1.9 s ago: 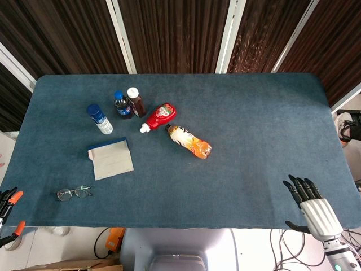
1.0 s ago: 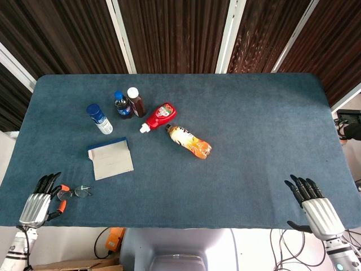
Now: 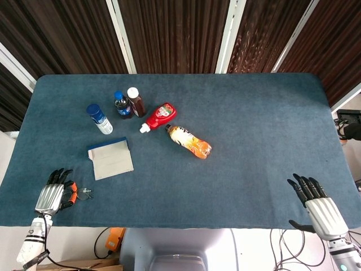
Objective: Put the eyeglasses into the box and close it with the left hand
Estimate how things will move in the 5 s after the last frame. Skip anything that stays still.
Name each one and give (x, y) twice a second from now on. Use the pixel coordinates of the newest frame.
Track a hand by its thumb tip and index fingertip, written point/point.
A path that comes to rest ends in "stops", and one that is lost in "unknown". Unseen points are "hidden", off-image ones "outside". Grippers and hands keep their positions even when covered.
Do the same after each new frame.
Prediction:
thin-framed eyeglasses: (76, 195) (82, 186) (98, 173) (114, 164) (114, 156) (109, 152) stops
left robot hand: (75, 193)/(76, 190) (81, 184)/(82, 181) (96, 172)/(97, 169) (112, 163)/(112, 160) (112, 156)/(112, 153) (106, 151)/(106, 148) (106, 151)/(107, 148) (114, 160)/(115, 153) (117, 173)/(118, 165) (117, 177)/(118, 169) (116, 176)/(116, 168)
right robot hand: (289, 221)/(288, 180) (289, 221)/(288, 180) (291, 220)/(290, 179) (293, 219)/(293, 177) (296, 219)/(297, 177) (297, 220)/(298, 177) (296, 220)/(297, 177) (293, 221)/(293, 179) stops

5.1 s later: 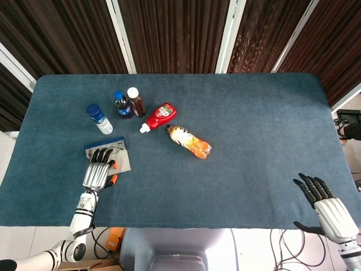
thin-framed eyeglasses: (107, 150) (106, 148) (102, 145) (100, 141) (100, 143) (104, 159) (103, 161) hidden hidden hidden hidden
blue glasses box with grey lining: (108, 158) (107, 156) (103, 152) (99, 147) (99, 147) (105, 159) stops
left robot hand: (116, 176)/(116, 168) (115, 174)/(115, 167) (110, 171)/(109, 159) (102, 162)/(102, 156) (101, 160)/(102, 157) (102, 167)/(103, 164) (98, 159)/(100, 157) (100, 155)/(102, 153) (103, 154)/(104, 150) (103, 154)/(105, 138) (107, 155)/(109, 134)

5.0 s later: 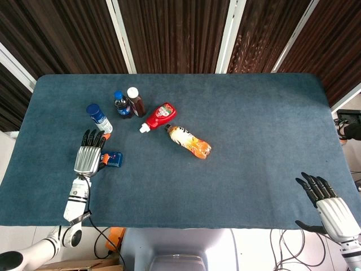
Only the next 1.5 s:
left robot hand: (107, 155)/(109, 134) (103, 168)/(109, 145) (102, 166)/(108, 149) (102, 165)/(108, 149)

